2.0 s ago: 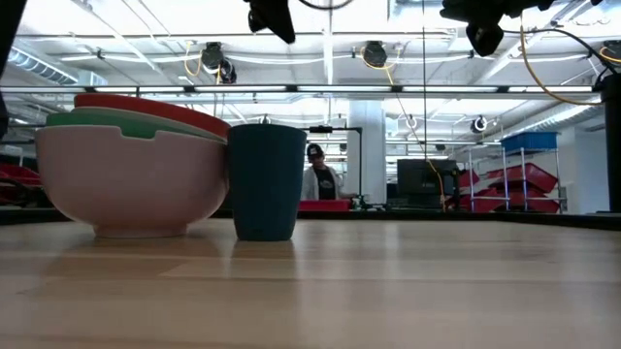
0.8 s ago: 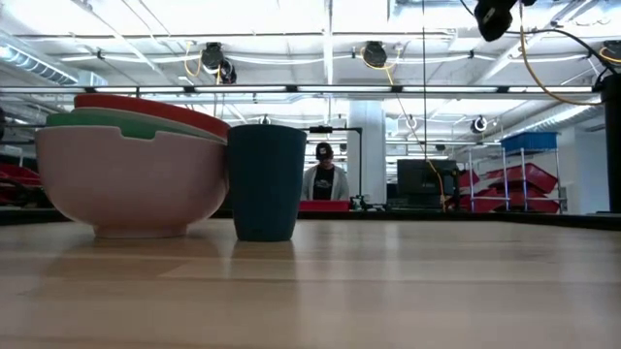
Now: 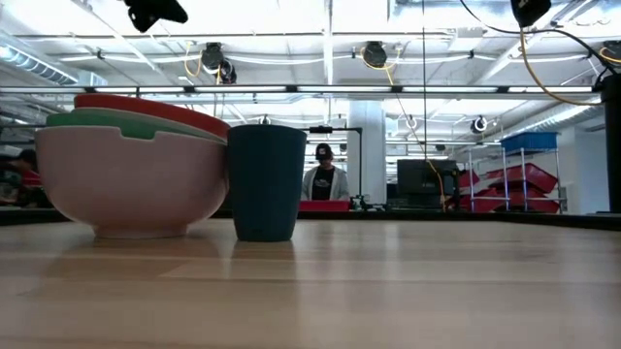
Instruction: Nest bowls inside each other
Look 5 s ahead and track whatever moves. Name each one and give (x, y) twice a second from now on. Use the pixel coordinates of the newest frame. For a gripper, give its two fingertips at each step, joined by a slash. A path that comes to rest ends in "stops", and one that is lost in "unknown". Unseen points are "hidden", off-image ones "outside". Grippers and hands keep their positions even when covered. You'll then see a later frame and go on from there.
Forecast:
robot's left gripper: (188, 19)/(188, 19) (167, 33)/(167, 33) (159, 31)/(159, 31) (162, 1)/(162, 1) (170, 32)/(170, 32) (172, 47)/(172, 47) (163, 65)/(163, 65) (149, 75)/(149, 75) stops
robot's right gripper: outside outside outside (504, 21)/(504, 21) (487, 34)/(487, 34) (469, 45)/(469, 45) (459, 52)/(459, 52) (466, 55)/(466, 55) (465, 55)/(465, 55) (464, 58)/(464, 58) (465, 86)/(465, 86)

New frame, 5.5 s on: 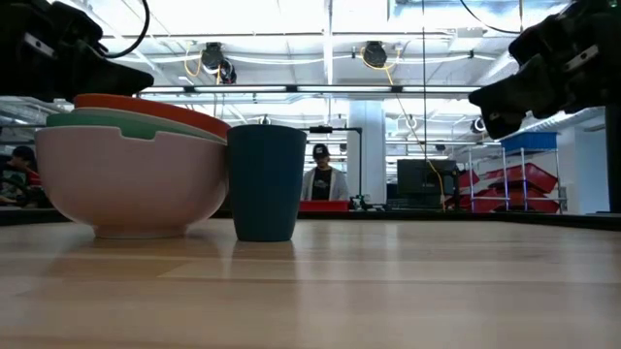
robot's right gripper: (469, 98)/(469, 98) (478, 105)/(478, 105) (489, 105)/(489, 105) (504, 92)/(504, 92) (513, 88)/(513, 88) stops

